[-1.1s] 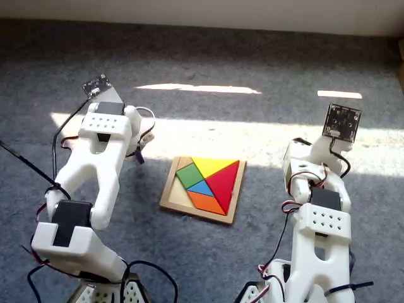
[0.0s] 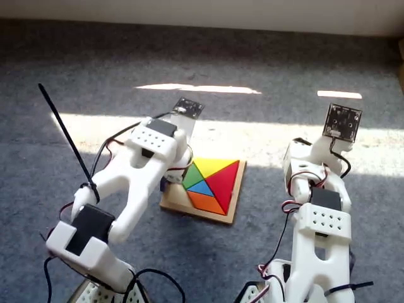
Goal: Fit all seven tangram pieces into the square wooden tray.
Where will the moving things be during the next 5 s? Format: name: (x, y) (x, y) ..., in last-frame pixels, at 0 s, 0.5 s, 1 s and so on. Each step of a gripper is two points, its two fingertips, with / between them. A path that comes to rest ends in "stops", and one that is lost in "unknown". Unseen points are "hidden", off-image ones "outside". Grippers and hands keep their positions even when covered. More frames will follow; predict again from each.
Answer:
purple triangle tangram piece: (167, 181) (172, 186) (178, 191) stops
left gripper: (162, 177)/(172, 181) (166, 184)/(176, 189) (171, 191)/(181, 197) (170, 190)/(184, 196) (171, 184)/(184, 188) (155, 172)/(166, 173) (131, 154)/(138, 153) (117, 145)/(121, 144) (109, 144)/(113, 144) (100, 152)/(105, 152) (100, 191)/(105, 191)
right gripper: (295, 140)/(300, 139) (295, 140)/(300, 139) (295, 140)/(300, 139) (295, 140)/(300, 139) (295, 140)/(300, 139) (294, 140)/(299, 139) (289, 139)/(294, 138) (278, 140)/(282, 139) (267, 147)/(271, 147) (263, 163)/(266, 163) (262, 198)/(266, 198)

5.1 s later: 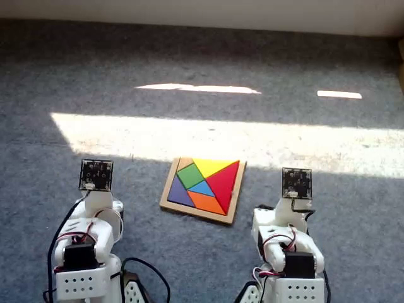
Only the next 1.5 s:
left gripper: (101, 199)/(106, 199) (102, 216)/(107, 216) stops
right gripper: (261, 206)/(266, 206) (274, 223)/(278, 222) stops

